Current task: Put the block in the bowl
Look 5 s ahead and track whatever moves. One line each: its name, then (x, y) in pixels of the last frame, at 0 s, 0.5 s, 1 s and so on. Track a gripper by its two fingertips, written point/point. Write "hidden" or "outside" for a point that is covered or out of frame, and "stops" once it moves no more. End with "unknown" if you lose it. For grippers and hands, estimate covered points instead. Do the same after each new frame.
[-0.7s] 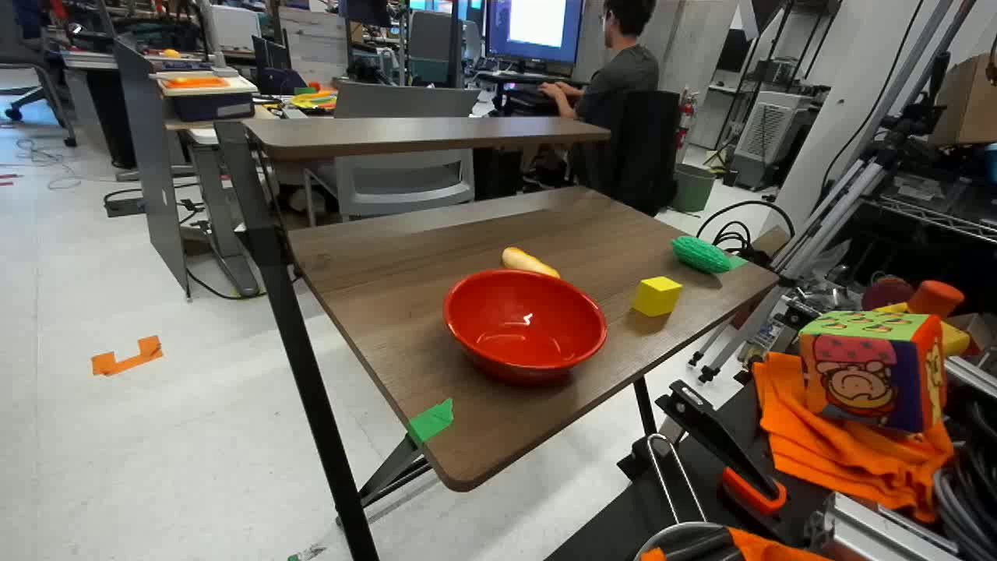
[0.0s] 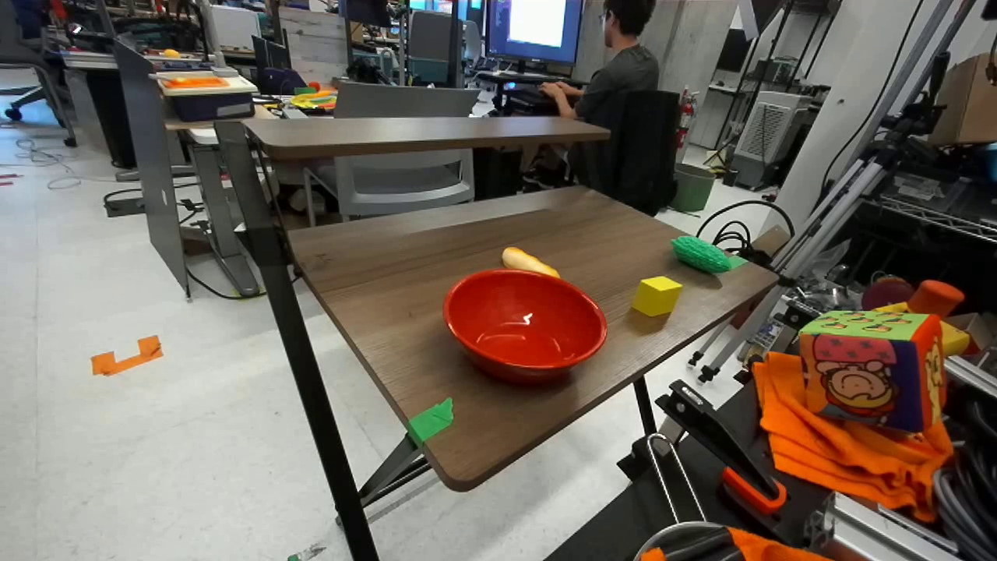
yellow block: (656, 296) (656, 296) (656, 296) (656, 296) (656, 297) (657, 289) (619, 262) (567, 244) (520, 286) (513, 330) (526, 335)
black robot gripper: outside outside (640, 280)/(690, 263) (630, 296)/(681, 275) (636, 309)/(671, 288) (645, 301)/(671, 278) (608, 277)/(632, 250) (555, 261)/(580, 231) (509, 304)/(534, 272) (501, 347)/(526, 314) (508, 346)/(546, 308)

